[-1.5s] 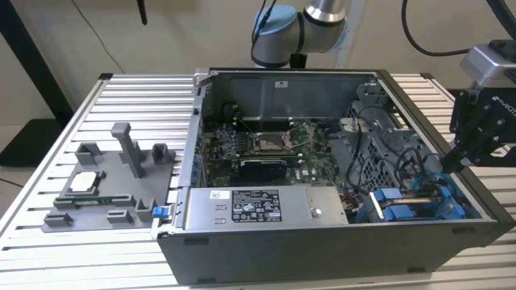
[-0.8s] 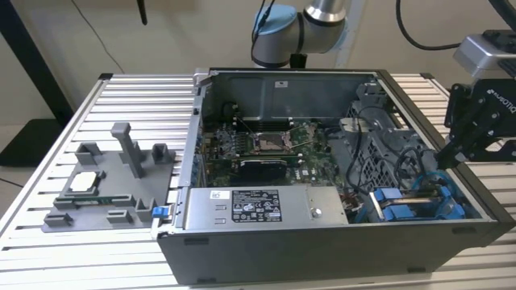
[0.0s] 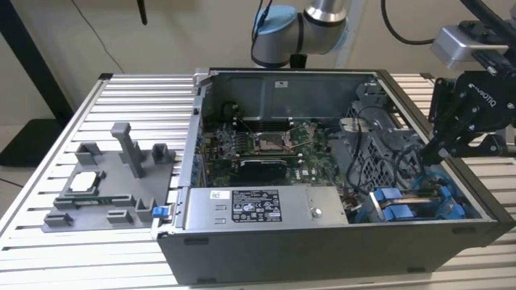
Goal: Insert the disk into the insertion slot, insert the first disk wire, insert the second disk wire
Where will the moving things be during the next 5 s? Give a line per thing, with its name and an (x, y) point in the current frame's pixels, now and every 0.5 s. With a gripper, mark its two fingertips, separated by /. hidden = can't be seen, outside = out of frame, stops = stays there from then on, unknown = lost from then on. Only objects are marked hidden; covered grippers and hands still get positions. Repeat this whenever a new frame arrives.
gripper: (432, 159)/(432, 159) (420, 159)/(420, 159) (413, 160)/(413, 160) (418, 169)/(418, 169) (417, 175)/(417, 175) (416, 179)/(416, 179) stops

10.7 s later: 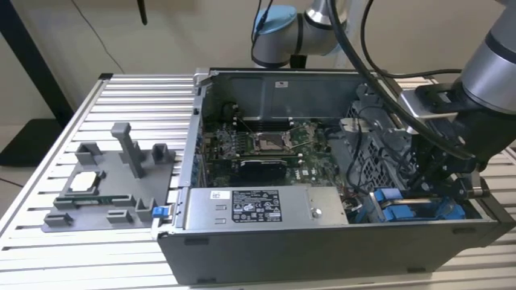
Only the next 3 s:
gripper: (417, 188)/(417, 188) (416, 189)/(416, 189) (408, 159)/(435, 210) (415, 149)/(445, 200) (419, 142)/(451, 193) stops

